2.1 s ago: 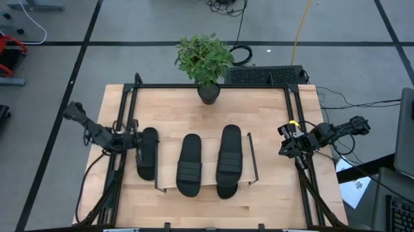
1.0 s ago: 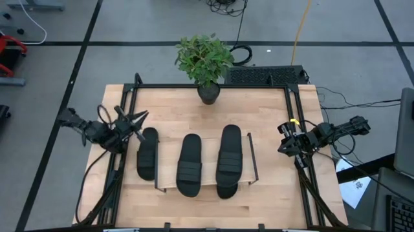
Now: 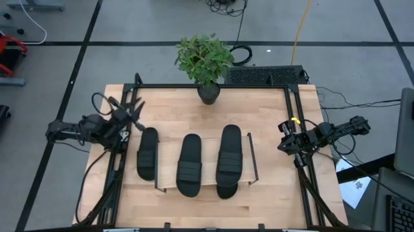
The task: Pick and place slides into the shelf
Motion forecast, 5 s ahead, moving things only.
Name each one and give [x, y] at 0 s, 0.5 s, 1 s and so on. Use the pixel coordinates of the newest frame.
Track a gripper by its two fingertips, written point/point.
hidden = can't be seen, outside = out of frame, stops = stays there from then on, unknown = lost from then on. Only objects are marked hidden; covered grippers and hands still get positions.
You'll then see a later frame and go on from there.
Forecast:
robot's left gripper: [142, 98]/[146, 102] [138, 97]/[148, 104] [152, 138]/[154, 145] [141, 161]/[140, 166] [142, 176]/[141, 180] [149, 170]/[149, 174] [159, 163]/[159, 167] [139, 155]/[140, 160] [145, 168]/[145, 173] [142, 164]/[144, 172] [139, 158]/[143, 171]

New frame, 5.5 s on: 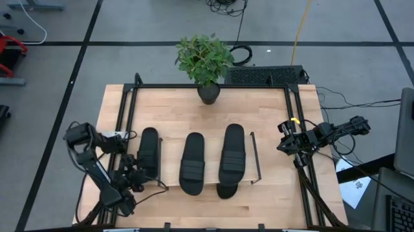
black slide sandal: [148, 154] [146, 154] [145, 156] [145, 163] [147, 172] [144, 179] [140, 206] [166, 219] [190, 210] [197, 204] [200, 202]
robot's left gripper: [142, 158]/[144, 168] [138, 157]/[139, 161] [136, 155]/[136, 156] [134, 161]/[134, 161] [135, 169]/[135, 169] [126, 176]/[126, 176] [124, 200]/[124, 200] [156, 213]/[156, 213] [174, 211]/[174, 211] [182, 202]/[182, 202] [186, 198]/[186, 198]

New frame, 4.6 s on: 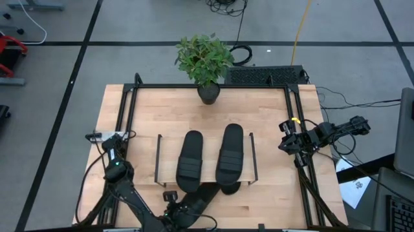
black slide sandal: [190, 162] [189, 161] [199, 165] [211, 170] [221, 170] [226, 164] stops
black slide sandal: [230, 155] [230, 155] [231, 154] [232, 153] [232, 151] [234, 147] stops
wooden shelf with metal frame: [206, 159] [206, 159] [206, 159] [206, 159] [207, 158] [209, 154] stops
robot's left gripper: [182, 203]/[182, 203] [185, 201]/[185, 202] [179, 205]/[178, 210] [186, 195]/[186, 202] [191, 187]/[191, 191] [197, 172]/[198, 176] [188, 186]/[188, 191] [176, 196]/[178, 201] [160, 161]/[161, 163] [136, 100]/[136, 100] [118, 80]/[118, 80]
robot's right gripper: [278, 148]/[278, 148] [280, 147]/[280, 147] [280, 147]/[280, 147] [280, 148]/[280, 148] [279, 148]/[279, 148] [270, 157]/[270, 157] [258, 156]/[258, 156] [263, 159]/[263, 159] [267, 158]/[267, 158] stops

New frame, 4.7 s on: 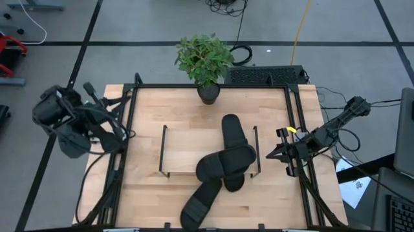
robot's left gripper: [132, 97]/[132, 97] [122, 87]/[122, 87] [136, 142]/[136, 143] [133, 138]/[133, 138] [112, 189]/[111, 189] [102, 211]/[101, 211] [142, 202]/[142, 203] [168, 154]/[168, 154] [131, 130]/[131, 130] [134, 129]/[134, 129] [135, 128]/[135, 128]
robot's right gripper: [268, 157]/[268, 157] [267, 157]/[267, 157] [266, 158]/[266, 158] [267, 157]/[267, 157] [267, 157]/[267, 157] [267, 157]/[267, 157] [267, 157]/[267, 157] [266, 158]/[266, 158] [268, 156]/[268, 156] [268, 147]/[268, 147] [256, 144]/[256, 144]

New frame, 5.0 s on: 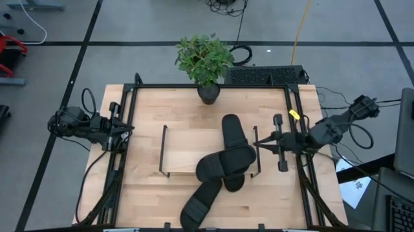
robot's right gripper: [256, 144]/[256, 144] [230, 151]/[230, 150] [230, 164]/[226, 150] [226, 160]/[221, 151] [222, 156]/[217, 148] [218, 149]/[214, 139] [215, 144]/[213, 132] stops

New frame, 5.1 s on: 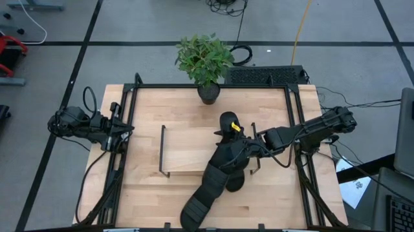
black slide sandal: [221, 166] [221, 168] [219, 171] [217, 175] stops
robot's right gripper: [216, 142]/[215, 132] [218, 141]/[217, 130] [226, 151]/[225, 138] [233, 161]/[232, 147] [235, 165]/[234, 151] [239, 185]/[236, 175] [234, 200]/[229, 186] [228, 198]/[227, 184] [224, 196]/[223, 183] [223, 197]/[222, 184] [222, 192]/[221, 185]

